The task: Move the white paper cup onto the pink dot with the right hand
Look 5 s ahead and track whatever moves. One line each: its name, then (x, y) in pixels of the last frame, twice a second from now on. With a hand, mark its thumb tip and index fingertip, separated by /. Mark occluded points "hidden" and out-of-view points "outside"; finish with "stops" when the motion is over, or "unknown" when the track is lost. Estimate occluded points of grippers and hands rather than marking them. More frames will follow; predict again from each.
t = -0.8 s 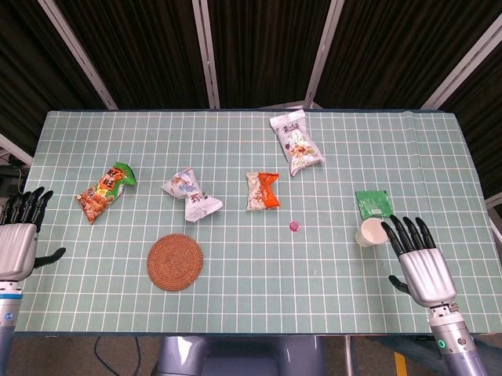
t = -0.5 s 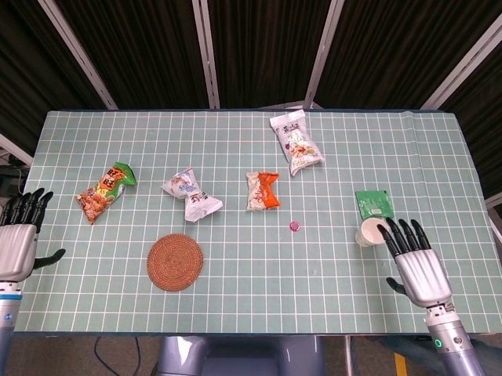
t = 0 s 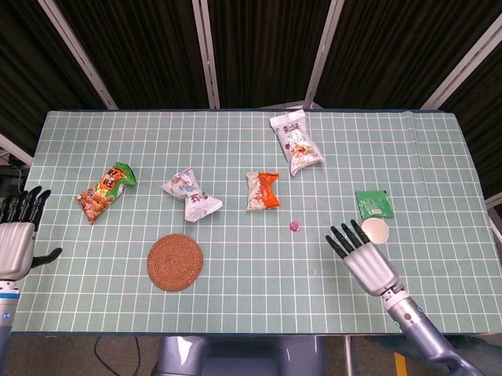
white paper cup: (372, 233) (373, 233) (375, 233) (373, 232) (345, 234) (323, 242) (319, 240) (322, 231) (324, 227) stops
left robot hand: (61, 250)/(49, 191) (64, 250)/(53, 192) (66, 252)/(57, 194) (69, 254)/(62, 196) stops
right robot hand: (351, 273)/(327, 237) (354, 260)/(336, 229) (360, 251)/(346, 226) (360, 248)/(347, 225) (341, 247)/(328, 221) (324, 254)/(308, 222) (327, 263)/(302, 225) (319, 262)/(293, 233) (311, 255)/(285, 234) (313, 248)/(290, 230) (315, 246)/(296, 230)

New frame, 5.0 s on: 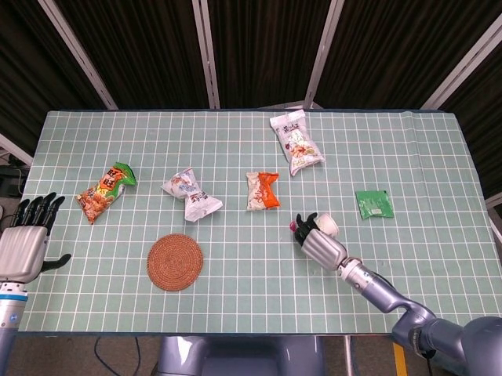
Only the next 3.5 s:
white paper cup: (324, 227) (325, 230) (318, 226) (306, 209) (290, 213) (289, 211) (297, 222) (300, 224)
right robot hand: (315, 246)/(296, 230) (317, 247)/(300, 230) (309, 239)/(296, 216) (303, 221)/(297, 193) (285, 224)/(282, 196) (283, 222)/(282, 193) (285, 230)/(282, 196) (288, 231)/(285, 186)

